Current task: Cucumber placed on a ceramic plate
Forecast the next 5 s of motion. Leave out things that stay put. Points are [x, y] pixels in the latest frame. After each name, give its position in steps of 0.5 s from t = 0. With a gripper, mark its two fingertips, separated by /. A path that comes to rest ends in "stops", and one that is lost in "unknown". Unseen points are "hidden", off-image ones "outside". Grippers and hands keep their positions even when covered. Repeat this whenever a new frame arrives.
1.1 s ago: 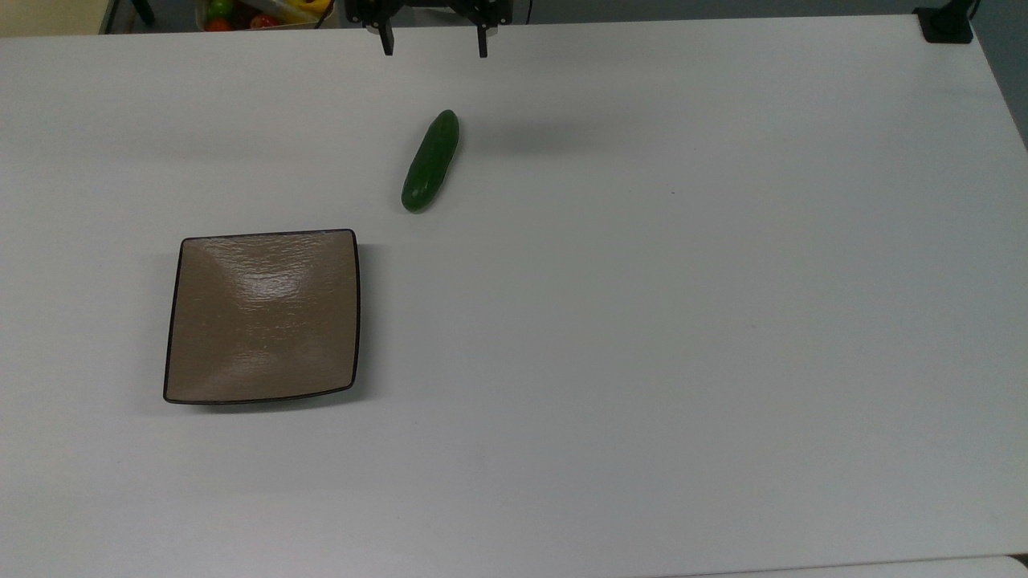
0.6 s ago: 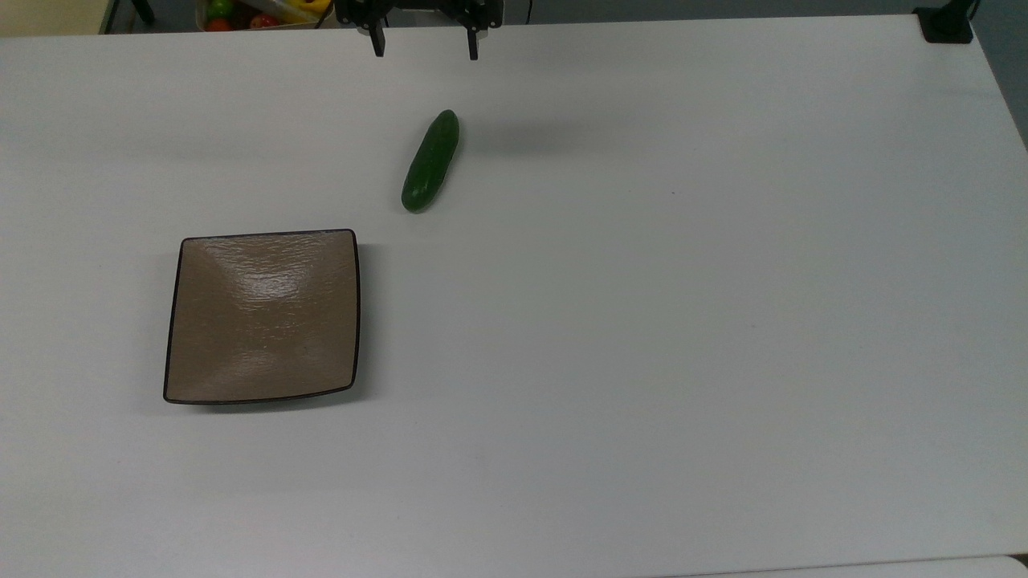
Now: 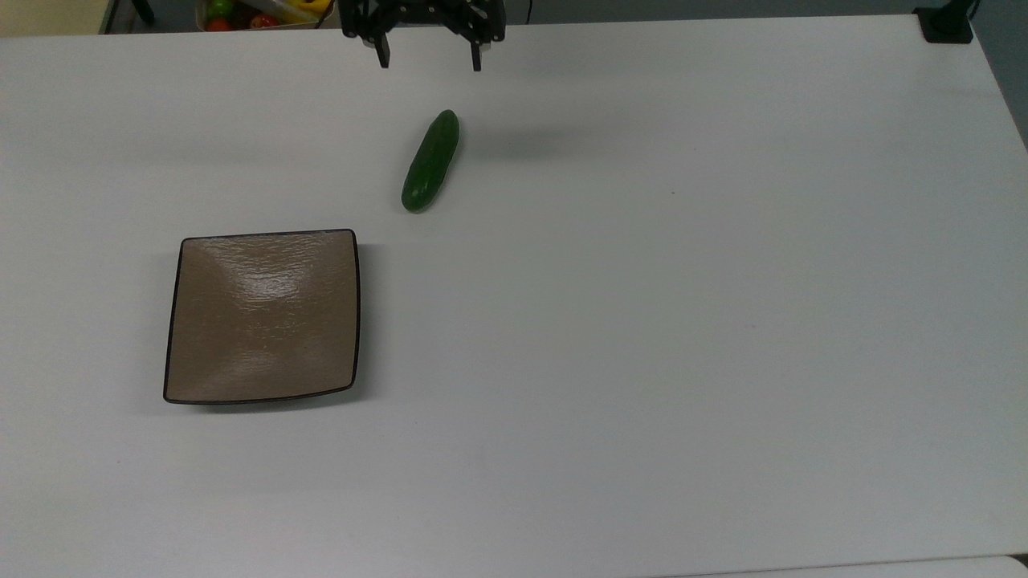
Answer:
green cucumber: [431, 161] [431, 161] [431, 161] [431, 161] [431, 161] [428, 166] [371, 193] [280, 254] [284, 322] [277, 316] [275, 315]
gripper: [391, 64]/[473, 66] [422, 114]/[499, 121] [421, 128]/[487, 147] [410, 129]/[468, 152] [423, 157]/[464, 174] [425, 167]/[452, 178] [380, 180]/[409, 192] [276, 253]/[298, 270] [254, 257]/[297, 294] [253, 241]/[298, 278] [345, 164]/[407, 196]

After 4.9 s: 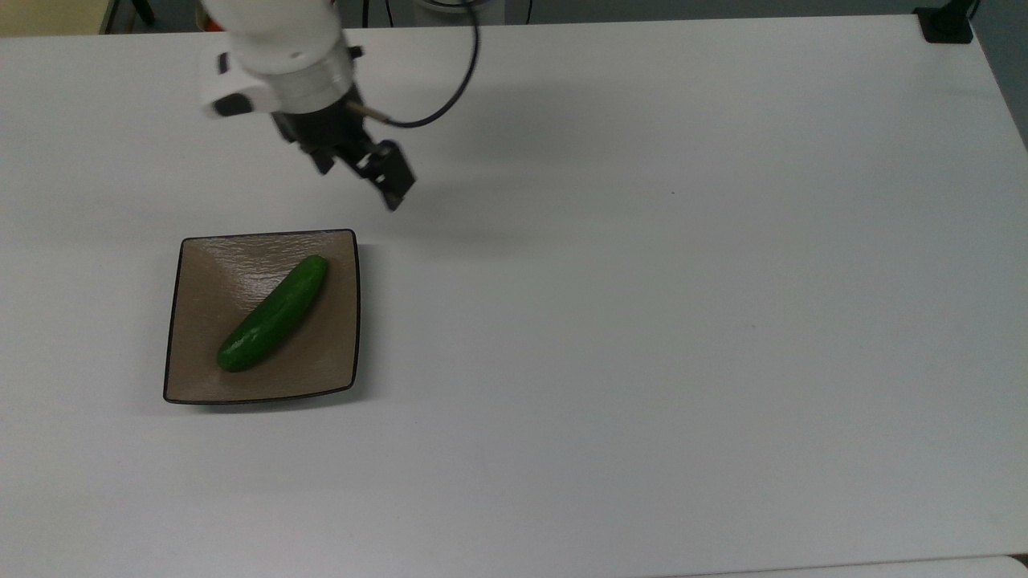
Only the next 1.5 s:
gripper: [328, 173]/[389, 206] [429, 100]/[500, 122] [416, 63]/[497, 68] [377, 63]/[460, 69]

